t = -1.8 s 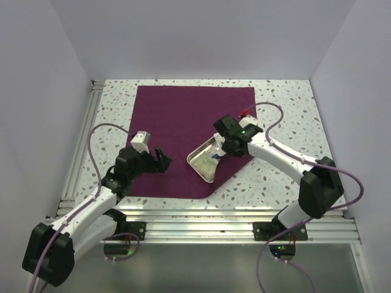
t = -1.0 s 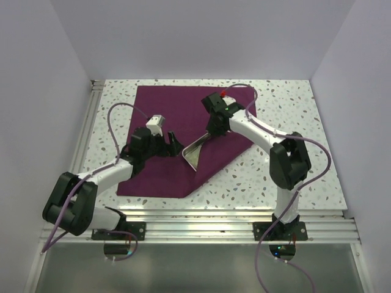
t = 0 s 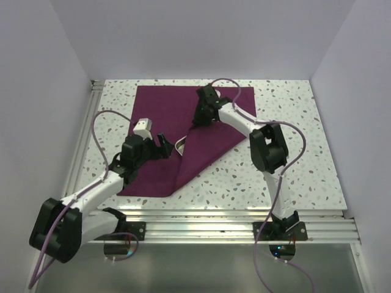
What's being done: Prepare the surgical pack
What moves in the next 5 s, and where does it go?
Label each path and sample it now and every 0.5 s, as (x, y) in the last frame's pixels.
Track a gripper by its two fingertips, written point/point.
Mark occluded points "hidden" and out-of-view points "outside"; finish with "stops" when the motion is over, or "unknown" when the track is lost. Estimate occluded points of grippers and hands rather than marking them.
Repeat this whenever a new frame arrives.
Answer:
purple cloth drape: (185, 136) (185, 136) (185, 136) (185, 136) (185, 136) (193, 137) (202, 138) (207, 140) stops
metal tray: (205, 143) (205, 143) (205, 143) (205, 143) (205, 143) (207, 147) (210, 152) (210, 156) stops
robot's left gripper: (157, 145)/(173, 145) (141, 158)/(158, 152) (128, 175)/(145, 163) (123, 179)/(138, 165) (125, 180)/(137, 169) (127, 172)/(133, 166) (136, 153)/(140, 149) (137, 143)/(144, 139) (130, 133)/(148, 123) (157, 142)/(173, 141) (167, 149)/(181, 151)
robot's right gripper: (194, 122)/(199, 123) (187, 115)/(202, 121) (229, 94)/(243, 103) (238, 97)/(252, 104) (245, 106)/(255, 110) (254, 111)/(254, 111) (274, 141)/(274, 141) (280, 152)/(284, 158) (263, 135)/(278, 145) (225, 132)/(237, 132) (212, 135)/(221, 131)

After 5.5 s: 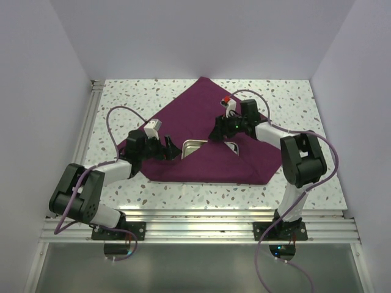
robot's left gripper: (168, 148)/(181, 151) (168, 148)/(181, 151) (168, 149)/(181, 151) (176, 143)/(190, 148) (190, 132)/(202, 137) (199, 134)/(206, 138) (204, 137)/(204, 137) (204, 137)/(204, 137) (204, 137)/(204, 137) (202, 138)/(203, 138) (191, 131)/(199, 134)
robot's right gripper: (209, 137)/(218, 133) (210, 140)/(216, 137) (214, 138)/(214, 138) (211, 135)/(212, 135) (211, 130)/(211, 130) (211, 128)/(211, 127) (207, 127)/(214, 124) (209, 130)/(217, 128) (209, 130)/(212, 130) (210, 130)/(210, 130) (210, 134)/(210, 134)

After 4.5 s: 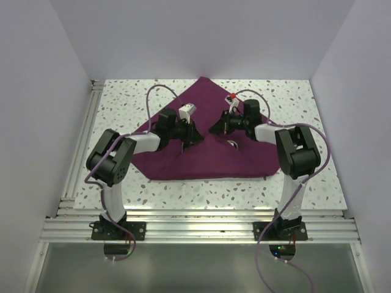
robot's left gripper: (202, 137)/(203, 138) (191, 131)/(199, 134) (178, 129)/(188, 131) (149, 129)/(164, 127) (116, 148)/(134, 139) (108, 159)/(122, 151) (115, 150)/(119, 147) (118, 144)/(118, 144) (114, 142)/(114, 142) (121, 142)/(121, 142) (139, 136)/(139, 136)
robot's right gripper: (210, 130)/(210, 130) (210, 135)/(210, 135) (208, 136)/(208, 136) (207, 137)/(207, 137) (206, 139)/(206, 140) stops

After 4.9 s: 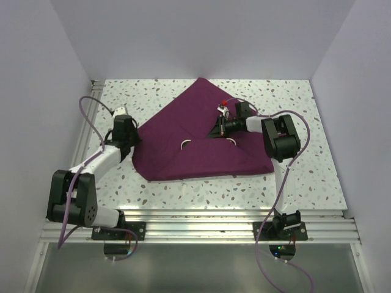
purple cloth drape: (208, 136) (209, 136) (209, 136) (209, 136) (209, 136) (211, 136) (214, 135) (220, 134) stops
robot's left gripper: (136, 137)/(136, 137) (148, 140)/(148, 140) (141, 143)/(151, 142) (140, 145)/(149, 145) (142, 145)/(146, 145) (146, 139)/(146, 139) (173, 130)/(173, 130) (208, 130)/(208, 130) (228, 120)/(228, 120) (231, 125)/(238, 125) (223, 123)/(237, 125)

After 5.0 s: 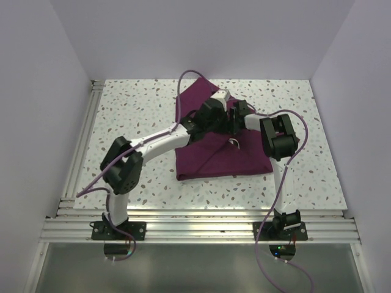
robot's left gripper: (224, 125)/(238, 127) (192, 137)/(206, 140) (191, 151)/(201, 153) (193, 157)/(202, 160) (192, 154)/(201, 157) (190, 152)/(200, 156) (192, 162)/(199, 165) (197, 169)/(198, 169) (198, 171)/(198, 171) (198, 171)/(199, 171) (198, 165)/(199, 166)
robot's right gripper: (205, 140)/(205, 140) (205, 140)/(205, 140) (205, 140)/(205, 140) (210, 128)/(213, 132) (224, 125)/(232, 130) (231, 137)/(236, 140) (230, 137)/(235, 140) (231, 138)/(233, 139) (229, 137)/(232, 139) (222, 140)/(227, 143) (226, 132)/(233, 137)

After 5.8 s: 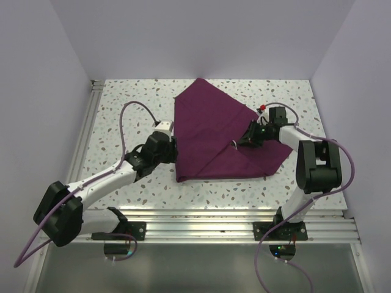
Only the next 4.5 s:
robot's left gripper: (168, 151)/(177, 152) (166, 153)/(178, 154) (172, 156)/(184, 157) (174, 157)/(184, 158) (175, 158)/(180, 159) (171, 159)/(179, 160) (172, 158)/(179, 159) (172, 158)/(179, 159) (170, 158)/(178, 158) (169, 156)/(176, 156)
robot's right gripper: (237, 143)/(239, 144) (238, 147)/(238, 147) (237, 148)/(237, 148) (229, 153)/(229, 153) (241, 147)/(242, 148) (285, 138)/(291, 143) (290, 140)/(299, 147) (291, 142)/(296, 145) (281, 136)/(281, 136) (271, 131)/(271, 131)

